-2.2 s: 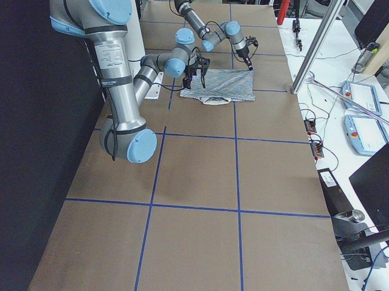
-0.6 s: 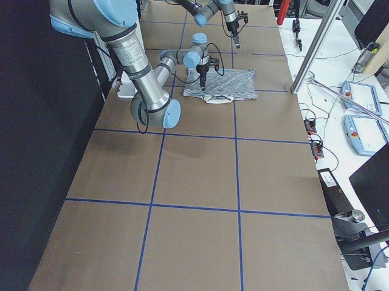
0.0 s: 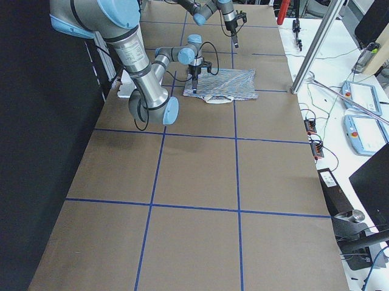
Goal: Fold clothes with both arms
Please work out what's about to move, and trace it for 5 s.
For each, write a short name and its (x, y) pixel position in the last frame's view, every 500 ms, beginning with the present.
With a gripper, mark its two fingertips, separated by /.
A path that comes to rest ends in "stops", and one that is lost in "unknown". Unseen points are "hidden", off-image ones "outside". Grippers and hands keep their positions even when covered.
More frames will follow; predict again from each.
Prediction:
robot's right gripper: (194, 87)/(194, 94) (192, 90)/(192, 96) (191, 92)/(192, 98) (192, 94)/(193, 99) (191, 98)/(192, 104) (195, 96)/(196, 101) (201, 91)/(204, 97) (201, 93)/(204, 99) (201, 94)/(204, 100) (205, 99)/(208, 105) (208, 103)/(213, 109)

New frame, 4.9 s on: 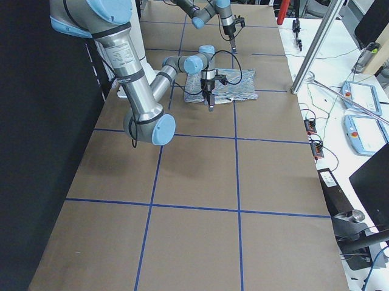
robot's left gripper: (233, 47)/(234, 53) (233, 46)/(234, 52) (233, 46)/(234, 52) (234, 46)/(234, 52) (234, 46)/(235, 52) (234, 46)/(235, 52) (234, 46)/(235, 52) (234, 46)/(235, 52) (234, 46)/(235, 52) (221, 50)/(225, 54) (188, 61)/(194, 67)
robot's right gripper: (207, 105)/(211, 111) (222, 91)/(227, 97) (230, 89)/(236, 95) (230, 93)/(236, 99) (230, 94)/(235, 99) (230, 92)/(235, 98) (229, 94)/(234, 100) (236, 102)/(242, 108) (251, 107)/(258, 115) (243, 95)/(248, 105) (230, 85)/(231, 97)

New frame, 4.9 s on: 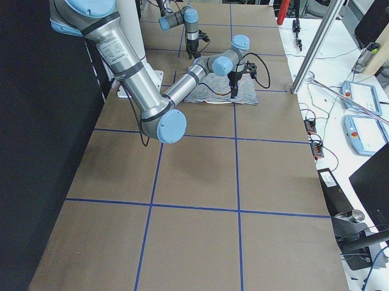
robot's left gripper: (192, 59)/(198, 65) (185, 66)/(191, 72) (188, 65)/(194, 71) (188, 66)/(194, 72) (190, 69)/(191, 70) (191, 66)/(191, 66) stops
robot's right gripper: (231, 87)/(233, 98) (228, 82)/(228, 94) (228, 82)/(228, 94) (227, 82)/(228, 94) (227, 81)/(228, 93) (225, 79)/(224, 91) (211, 80)/(203, 88) (200, 81)/(190, 88) (196, 85)/(185, 91) (195, 88)/(184, 94) (194, 90)/(184, 95)

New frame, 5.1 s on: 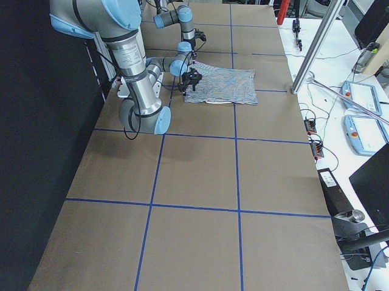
striped shirt: (221, 85) (221, 85) (221, 85) (218, 85) (212, 85) (208, 85) (212, 85) (217, 85) (219, 85) stops
robot's left gripper: (192, 64)/(193, 64) (192, 64)/(192, 64) (192, 64)/(192, 64) (190, 65)/(190, 65) (179, 66)/(179, 66) (176, 65)/(176, 65) (188, 63)/(188, 63) (197, 64)/(197, 64) (218, 61)/(218, 61) (235, 58)/(239, 61) (237, 52)/(242, 57)
robot's right gripper: (194, 90)/(185, 95) (192, 92)/(187, 94) (191, 91)/(190, 92) (190, 90)/(189, 90) (179, 88)/(178, 89) (179, 86)/(178, 87) (194, 84)/(193, 84) (205, 83)/(205, 83) (224, 81)/(224, 81) (245, 87)/(241, 93) (250, 80)/(245, 90)

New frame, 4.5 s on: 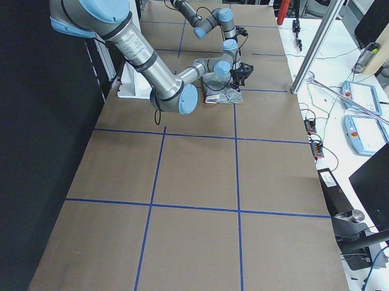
robot's left gripper: (235, 58)/(239, 61) (237, 52)/(242, 57) (240, 39)/(244, 44) (241, 35)/(245, 40) (240, 35)/(245, 40) (240, 35)/(245, 40) (242, 29)/(245, 34) (246, 5)/(245, 12) outside outside outside
robot's right gripper: (245, 87)/(241, 93) (250, 80)/(245, 90) (240, 75)/(241, 84) (232, 83)/(236, 88) (232, 91)/(238, 96) (247, 100)/(255, 105) (257, 108)/(264, 117) (263, 139)/(272, 154) (247, 180)/(256, 202) (226, 201)/(232, 226) (225, 197)/(228, 220)

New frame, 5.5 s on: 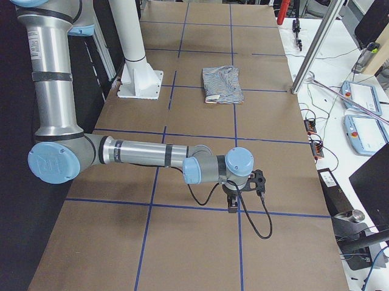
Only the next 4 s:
robot's right gripper: (229, 186)/(231, 207) (226, 181)/(227, 202) (218, 174)/(217, 195) (216, 179)/(217, 200) (215, 180)/(216, 201) (215, 179)/(216, 201) (217, 179)/(216, 200) stops

